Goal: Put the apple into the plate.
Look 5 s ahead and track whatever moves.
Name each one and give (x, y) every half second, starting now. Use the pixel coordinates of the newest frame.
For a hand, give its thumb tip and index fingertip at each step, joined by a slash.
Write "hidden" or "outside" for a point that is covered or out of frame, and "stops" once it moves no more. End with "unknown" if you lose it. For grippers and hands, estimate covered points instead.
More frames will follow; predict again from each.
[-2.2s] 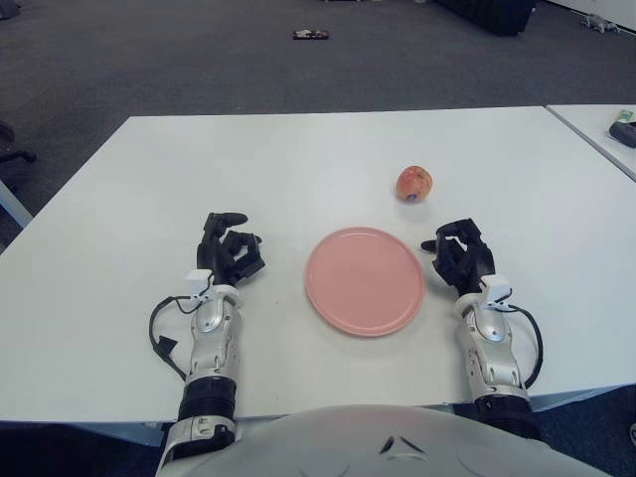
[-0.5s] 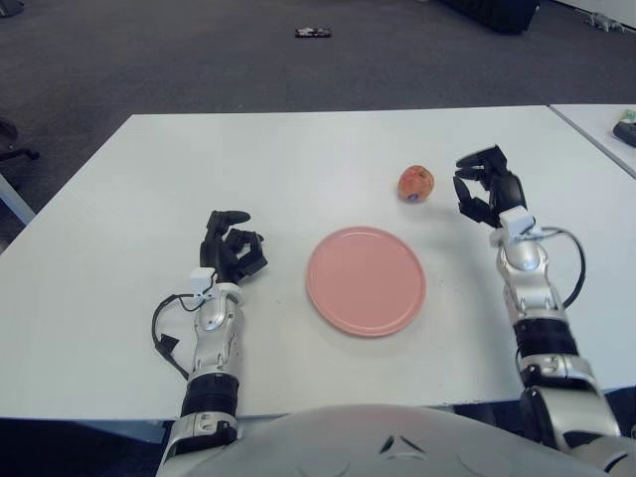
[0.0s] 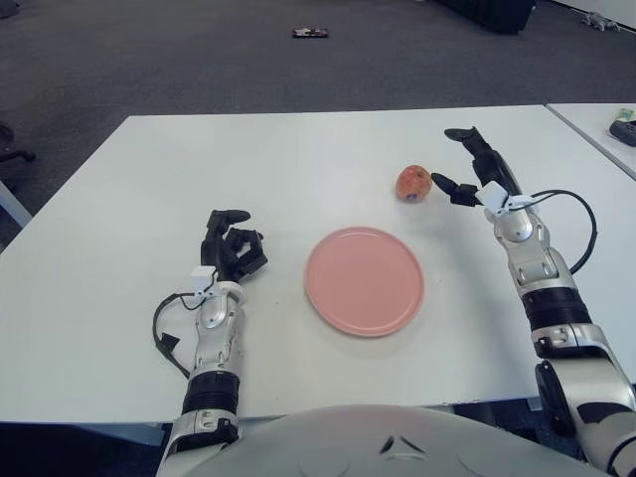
right robot hand: (432, 175)/(445, 132) (419, 182)/(436, 127) (413, 195)/(423, 136) (408, 199)/(417, 142) (401, 201)/(410, 147) (392, 200)/(403, 149) (384, 202)/(397, 154) (380, 202)/(394, 156) (380, 199)/(395, 159) (383, 199)/(396, 166) (386, 199)/(398, 173)

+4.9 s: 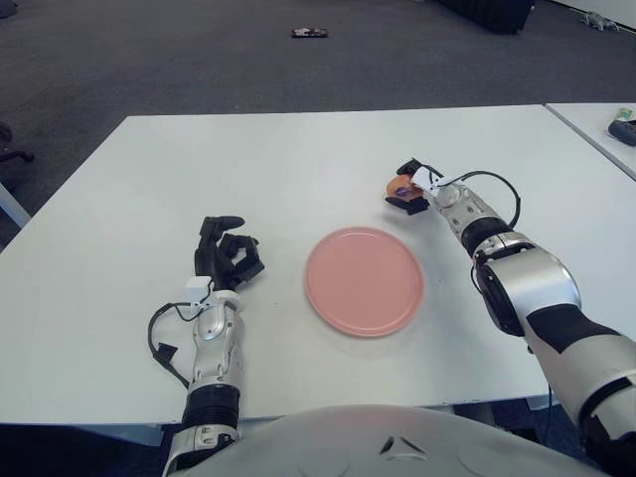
red apple: (404, 190) (406, 193) (408, 196) (408, 198) (406, 194) (401, 182) (394, 166) (388, 150) (370, 198) (364, 242) (371, 263)
right robot hand: (386, 199)/(397, 172) (388, 201)/(398, 176) (391, 204)/(398, 181) (393, 206)/(399, 183) (390, 203)/(395, 178) (387, 194)/(389, 165) (384, 181)/(381, 147) (381, 168)/(374, 129) (372, 218)/(350, 181) (373, 264)/(340, 231) (382, 286)/(344, 257)

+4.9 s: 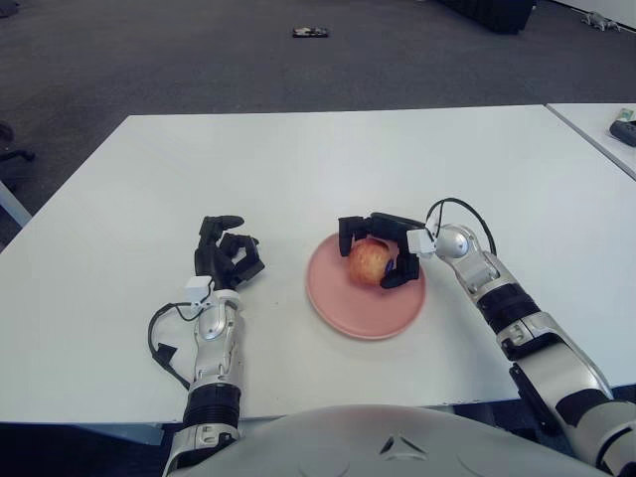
right robot hand: (382, 284)/(345, 254) (385, 293)/(343, 266) (391, 295)/(347, 269) (383, 299)/(332, 257) (376, 296)/(319, 237) (371, 283)/(316, 210) (377, 254)/(335, 181) (390, 216)/(369, 149) (421, 179)/(417, 127) (450, 186)/(445, 153) (446, 203)/(438, 183)

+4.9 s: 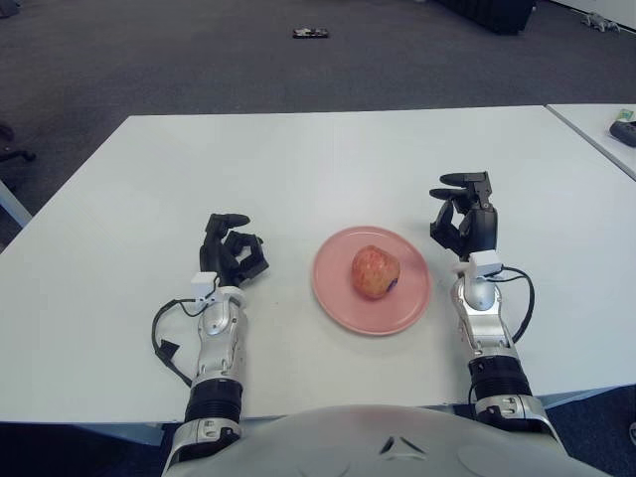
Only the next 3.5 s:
right robot hand: (450, 201)/(440, 179) (430, 213)/(428, 201) (424, 229)/(427, 220) (425, 236)/(429, 228) (429, 236)/(434, 229) (432, 236)/(438, 230) stops

